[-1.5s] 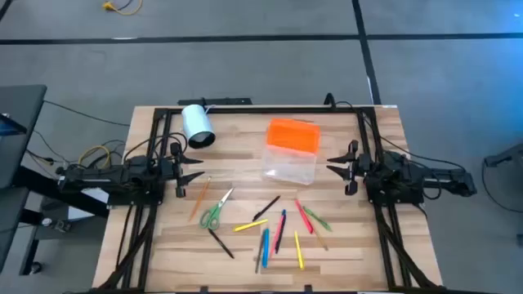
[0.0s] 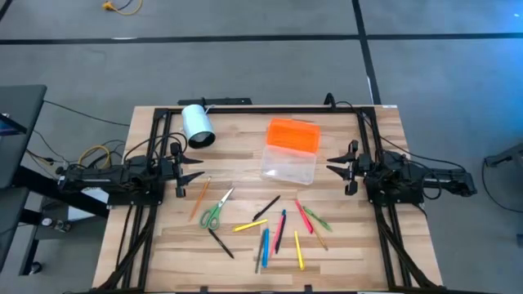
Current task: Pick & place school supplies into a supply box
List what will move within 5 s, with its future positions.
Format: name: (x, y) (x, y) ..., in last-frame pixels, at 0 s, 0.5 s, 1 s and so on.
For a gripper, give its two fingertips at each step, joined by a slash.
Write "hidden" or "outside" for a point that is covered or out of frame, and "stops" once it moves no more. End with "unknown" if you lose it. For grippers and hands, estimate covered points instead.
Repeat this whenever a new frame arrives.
robot's left gripper: (204, 162)/(205, 171) (204, 162)/(205, 171) (204, 163)/(205, 171) (202, 159)/(202, 168) (204, 161)/(204, 171) (202, 149)/(203, 160) (227, 149)/(229, 160) (221, 179)/(223, 188) (204, 182)/(209, 189) (200, 183)/(206, 189) (196, 185)/(202, 191)
robot's right gripper: (326, 166)/(327, 161) (326, 166)/(327, 161) (326, 166)/(327, 160) (330, 163)/(330, 158) (335, 160)/(335, 154) (343, 151)/(344, 145) (313, 153)/(313, 147) (300, 176)/(300, 170) (293, 191)/(293, 185) (292, 201)/(292, 195) (295, 205)/(294, 199)

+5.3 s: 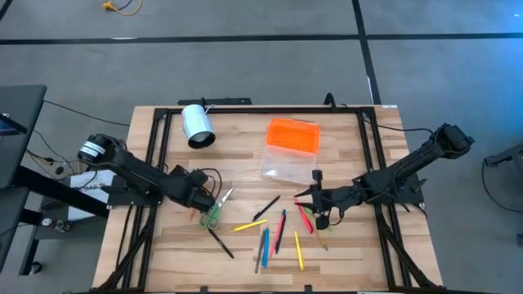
orange pencil: (199, 199) (199, 199) (199, 199) (200, 199) (200, 199) (202, 201) (208, 203) (212, 203) (209, 199) (206, 187) (205, 176)
robot's left gripper: (192, 181)/(200, 189) (199, 184)/(209, 193) (197, 189)/(206, 198) (198, 191)/(206, 199) (201, 193)/(207, 199) (205, 195)/(209, 200) (209, 201)/(209, 201) (209, 199)/(209, 201) (211, 197)/(211, 197) (214, 192)/(214, 193) (207, 172)/(209, 177)

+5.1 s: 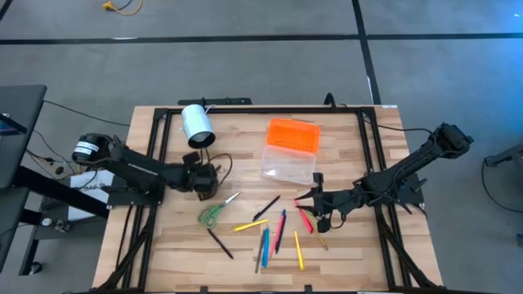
orange pencil: (205, 174) (201, 169) (204, 169) (205, 175) (206, 192) (209, 201) (212, 203) hidden hidden (257, 176) (277, 163)
robot's left gripper: (207, 168)/(210, 175) (212, 168)/(215, 176) (213, 175)/(216, 184) (213, 187)/(215, 197) (195, 193)/(198, 202) (199, 201)/(199, 202) (204, 195)/(204, 195) (212, 190)/(212, 190) (225, 186)/(225, 186) (254, 172)/(254, 172) (276, 161)/(276, 161)

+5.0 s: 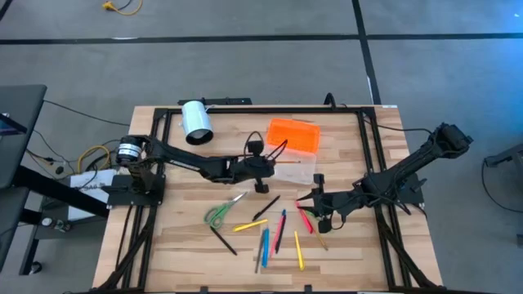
orange pencil: (277, 163) (292, 165) (289, 167) stops
green pen: (317, 218) (317, 218) (317, 218) (317, 218) (317, 218) (317, 218) (317, 218) (318, 216) (320, 208) (322, 200) (319, 189)
robot's left gripper: (276, 161)/(276, 161) (291, 162)/(291, 162) (287, 156)/(287, 163) (268, 167)/(268, 176) (241, 185)/(243, 194) (227, 192)/(231, 200) (225, 195)/(229, 203) (224, 194)/(229, 202) (224, 193)/(229, 202) (224, 193)/(229, 202) (220, 190)/(225, 198)
robot's right gripper: (297, 207)/(297, 201) (302, 214)/(301, 208) (305, 209)/(305, 203) (314, 210)/(314, 205) (315, 219)/(316, 214) (312, 219)/(314, 214) (314, 219)/(316, 214) (319, 217)/(320, 215) (321, 214)/(321, 214) (325, 201)/(325, 201) (317, 185)/(317, 185)

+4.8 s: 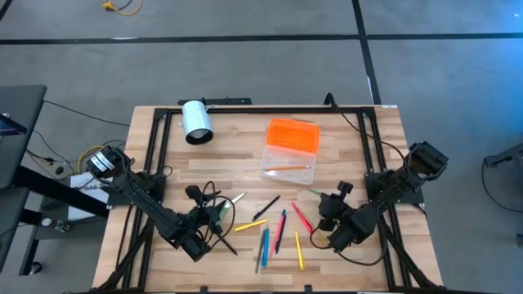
green scissors: (222, 211) (222, 211) (222, 211) (222, 211) (222, 211) (222, 211) (222, 211) (224, 211) (228, 203) (230, 196) (232, 192)
green pen: (324, 195) (311, 180) (299, 165) (292, 156) stops
robot's left gripper: (221, 191)/(226, 199) (220, 190)/(225, 198) (220, 190)/(225, 198) (220, 190)/(225, 198) (220, 192)/(225, 200) (214, 209)/(217, 217) (215, 213)/(218, 221) (215, 211)/(216, 217) (218, 207)/(218, 210) (221, 192)/(221, 195) (221, 192)/(222, 195)
robot's right gripper: (322, 193)/(322, 193) (307, 170)/(307, 169) (289, 160)/(289, 159) (288, 158)/(290, 155) (285, 168)/(286, 163) (286, 191)/(287, 185) (296, 202)/(297, 196) (310, 210)/(312, 204) (317, 219)/(318, 213) stops

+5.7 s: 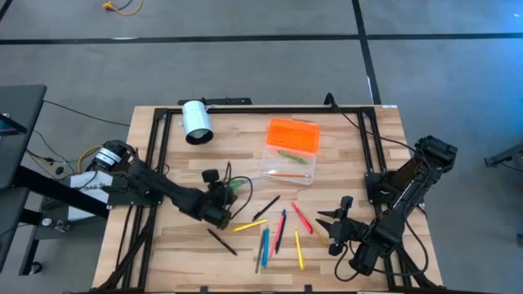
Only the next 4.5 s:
green scissors: (235, 185) (263, 172) (276, 162) (284, 158) (288, 161) (289, 162) (287, 163) stops
robot's left gripper: (230, 183)/(230, 186) (255, 171)/(256, 174) (270, 155)/(271, 158) (275, 155)/(275, 159) (282, 158)/(282, 161) (282, 160)/(282, 163) (276, 161)/(276, 164) (277, 161)/(277, 166) (277, 159)/(277, 167) (278, 167)/(278, 175)

